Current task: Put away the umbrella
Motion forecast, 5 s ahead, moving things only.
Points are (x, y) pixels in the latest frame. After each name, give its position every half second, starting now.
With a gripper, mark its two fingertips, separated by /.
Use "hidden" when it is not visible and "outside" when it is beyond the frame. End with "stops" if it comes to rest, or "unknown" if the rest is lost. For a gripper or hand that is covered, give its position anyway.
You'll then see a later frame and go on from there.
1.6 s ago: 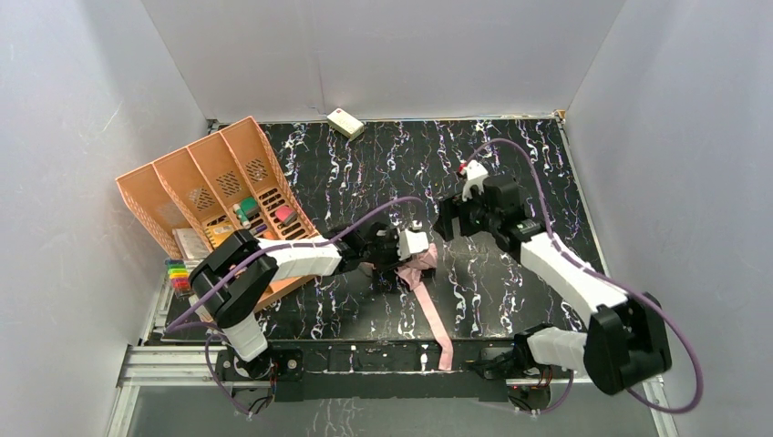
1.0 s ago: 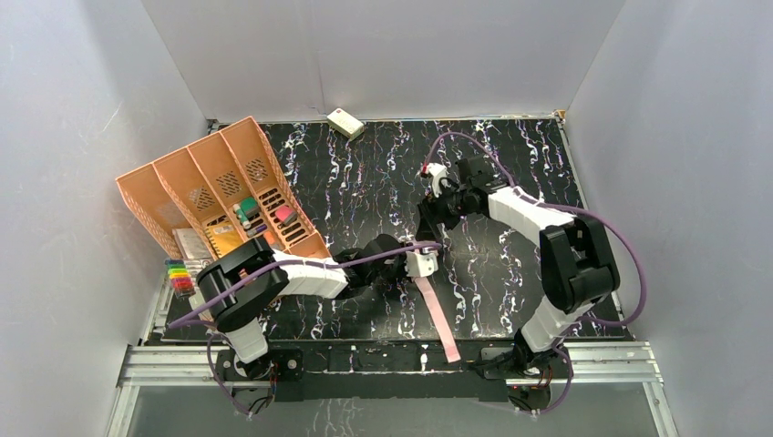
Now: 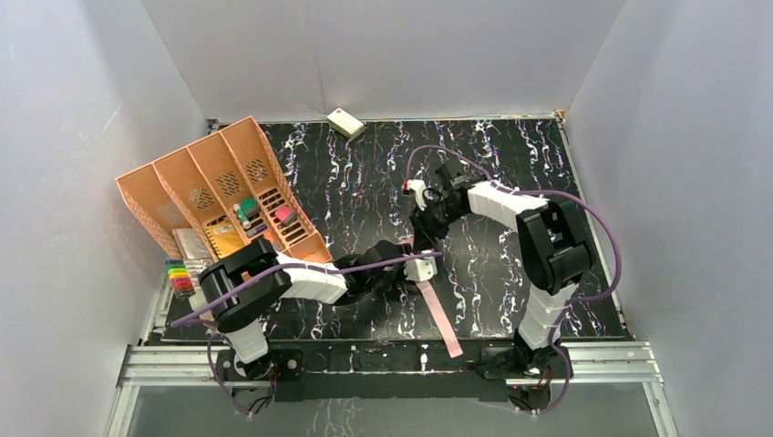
pink folding umbrella: (402, 258) (396, 258) (391, 258) (391, 259) (392, 260) (393, 261) (395, 261) (396, 253) (398, 246) (398, 241) (397, 238)
robot's left gripper: (398, 250)/(401, 261) (382, 250)/(393, 280) (358, 227)/(377, 254) (378, 218)/(390, 244) (387, 240)/(395, 263) (392, 251)/(396, 264) (394, 258)/(396, 265) (394, 258)/(397, 265) (393, 251)/(397, 258) (393, 249)/(397, 255) (393, 243)/(398, 250)
robot's right gripper: (413, 252)/(419, 243) (411, 255)/(417, 244) (409, 256)/(414, 243) (407, 257)/(411, 243) (409, 258)/(413, 245) (411, 257)/(415, 244) (413, 260)/(417, 245) (419, 270)/(434, 250) (431, 288)/(453, 281) (433, 294)/(452, 288) (432, 294)/(445, 291)

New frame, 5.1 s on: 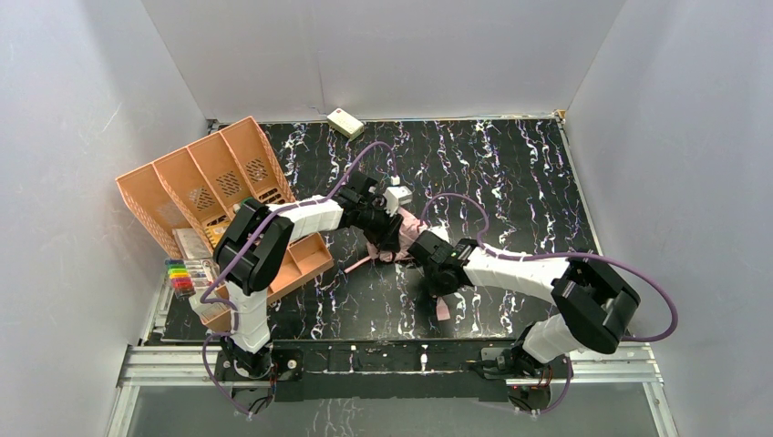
robot's right gripper: (438, 292)/(439, 292) (434, 294)/(434, 294) (412, 300)/(412, 300) (419, 314)/(420, 314) (434, 271)/(454, 268) (442, 216)/(467, 209) (423, 220)/(436, 199) (417, 227)/(419, 205) (410, 241)/(409, 220) (413, 245)/(413, 234) (412, 247)/(413, 235)

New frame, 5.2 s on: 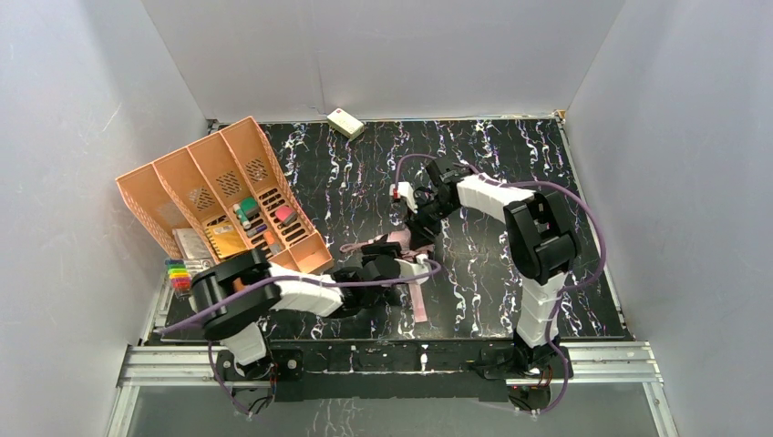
robot's left gripper: (382, 244)/(388, 260) (357, 233)/(375, 252) (336, 207)/(360, 222) (367, 209)/(386, 231) (390, 219)/(401, 241) (394, 233)/(399, 250) (403, 243)/(404, 246) stops
robot's right gripper: (412, 247)/(413, 235) (414, 241)/(417, 226) (412, 245)/(416, 230) (413, 249)/(416, 234) (413, 250)/(416, 234) (413, 250)/(416, 234) (418, 256)/(423, 234) (435, 241)/(454, 220) (445, 217)/(467, 206) (426, 213)/(438, 199) (423, 233)/(430, 216)

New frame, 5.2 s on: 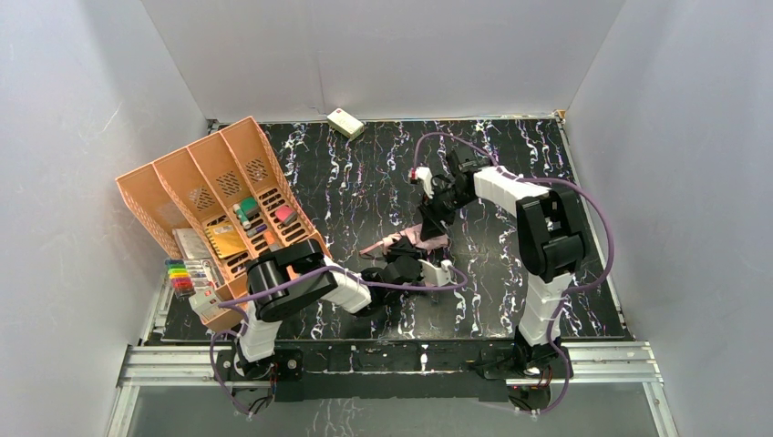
robot's left gripper: (406, 245)/(407, 249) (399, 239)/(405, 261) (371, 227)/(389, 252) (372, 203)/(387, 224) (394, 224)/(401, 243) (404, 236)/(409, 254) (409, 243)/(411, 254) (409, 247)/(410, 253) (407, 252)/(410, 257) (403, 255)/(409, 260) (404, 259)/(412, 264)
robot's right gripper: (421, 238)/(425, 226) (419, 239)/(424, 228) (418, 241)/(425, 228) (418, 246)/(426, 232) (419, 248)/(426, 234) (419, 247)/(426, 234) (419, 247)/(426, 234) (419, 248)/(427, 233) (428, 254)/(448, 235) (434, 261)/(461, 265) (441, 278)/(454, 289)

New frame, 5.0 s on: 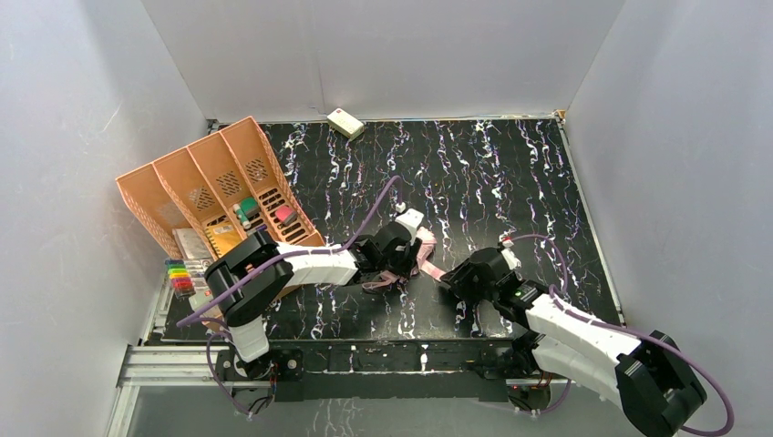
robot's left gripper: (404, 259)/(413, 264) (405, 259)/(414, 264) (407, 259)/(416, 265) (407, 260)/(416, 265) (407, 260)/(416, 265) (411, 259)/(419, 265) (413, 261)/(422, 267) (415, 262)/(423, 268) (412, 260)/(421, 266) (416, 264)/(425, 271) (413, 276)/(419, 285)
robot's right gripper: (443, 275)/(453, 286) (443, 266)/(450, 276) (441, 264)/(448, 272) (444, 270)/(445, 271) (443, 264)/(443, 264) (440, 258)/(440, 258) (438, 251)/(438, 251) (430, 243)/(430, 243) (421, 240)/(421, 240) (416, 233)/(418, 234) (442, 228)/(451, 234)

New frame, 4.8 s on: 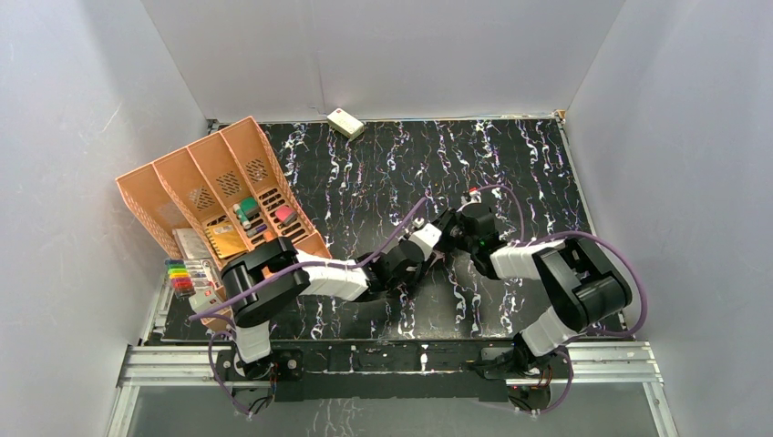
pink folding umbrella: (413, 262) (414, 275) (408, 273) (405, 273) (403, 273) (403, 272) (405, 266) (409, 252) (414, 238) stops
robot's left gripper: (417, 264)/(425, 271) (412, 276)/(418, 285) (394, 257)/(404, 282) (375, 250)/(391, 272) (356, 260)/(362, 263) (362, 264)/(362, 264) (376, 263)/(376, 263) (386, 239)/(386, 239) (354, 222)/(371, 227) (326, 211)/(358, 213) (300, 195)/(336, 194)
robot's right gripper: (416, 232)/(418, 234) (452, 229)/(463, 236) (460, 241)/(473, 246) (459, 242)/(473, 246) (464, 254)/(472, 255) (449, 273)/(449, 273) (438, 275)/(438, 275) (447, 246)/(447, 246) (462, 218)/(474, 220) (469, 202)/(498, 202) (488, 187)/(528, 186)

